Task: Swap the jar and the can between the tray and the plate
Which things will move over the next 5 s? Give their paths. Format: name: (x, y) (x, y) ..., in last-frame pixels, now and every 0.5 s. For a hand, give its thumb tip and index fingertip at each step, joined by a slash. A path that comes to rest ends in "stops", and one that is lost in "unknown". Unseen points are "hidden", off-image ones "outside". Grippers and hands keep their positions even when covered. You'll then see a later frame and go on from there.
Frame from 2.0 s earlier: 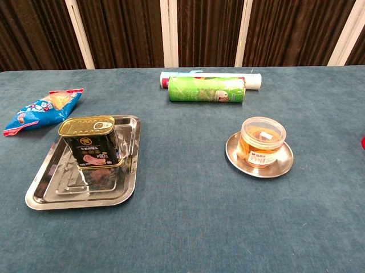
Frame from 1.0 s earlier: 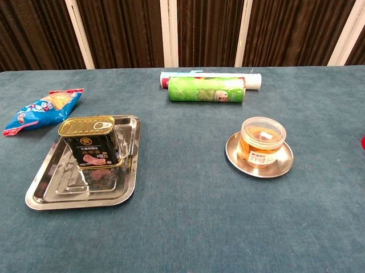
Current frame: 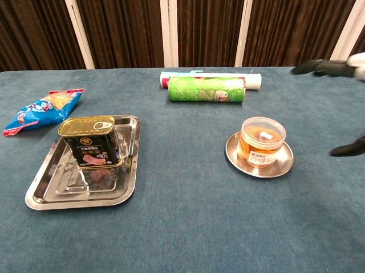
clear jar of orange rubber bands: (261, 142) (261, 142) (261, 142) (265, 145) (250, 129) (208, 110) (192, 125) (183, 130) stops
right robot hand: (331, 153)/(292, 72) (265, 156)/(234, 92) (265, 159)/(240, 106) (265, 159)/(249, 123) (251, 142)/(237, 105) (204, 123)/(193, 86) (187, 138)/(179, 103) (206, 136)/(193, 94) (270, 120)/(252, 58) outside outside

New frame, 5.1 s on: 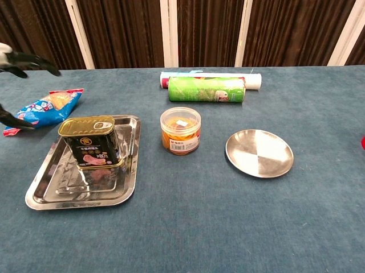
black and gold luncheon meat can: (92, 142) (92, 142) (92, 143) (94, 135) (120, 118) (159, 135) (183, 155) (194, 165) stops
left robot hand: (34, 127)/(60, 75) (78, 156)/(101, 109) (87, 143)/(106, 119) (85, 137)/(106, 111) (112, 118)/(131, 90) (155, 134)/(171, 107) (176, 157)/(190, 128) (171, 164)/(189, 124) (167, 119)/(185, 70) (163, 113)/(174, 66) (167, 131)/(177, 89)

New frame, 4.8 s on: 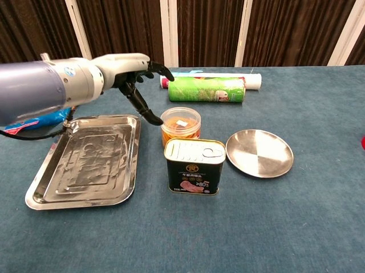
clear jar of orange rubber bands: (181, 131) (181, 131) (182, 131) (187, 132) (196, 127) (170, 101) (119, 118) (97, 140) (93, 147) stops
left robot hand: (163, 123)/(173, 80) (173, 142)/(182, 101) (171, 145)/(182, 105) (177, 144)/(193, 111) (189, 140)/(201, 106) (167, 115)/(177, 78) (115, 131)/(130, 95) (91, 155)/(111, 118) (69, 150)/(95, 102) outside outside
right robot hand: outside outside outside outside outside outside outside outside outside (334, 171)/(296, 86) (267, 189)/(234, 108)

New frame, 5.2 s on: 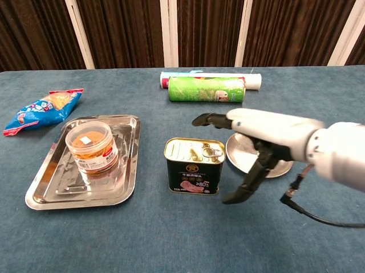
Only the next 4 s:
black and gold luncheon meat can: (194, 165) (194, 167) (200, 155) (223, 136) (257, 120) (259, 131) (261, 140) stops
right robot hand: (223, 201)/(193, 123) (204, 188)/(192, 135) (204, 168)/(202, 129) (226, 145)/(227, 111) (259, 127)/(262, 95) (261, 138)/(263, 107) (269, 148)/(259, 103) (282, 146)/(269, 87) outside

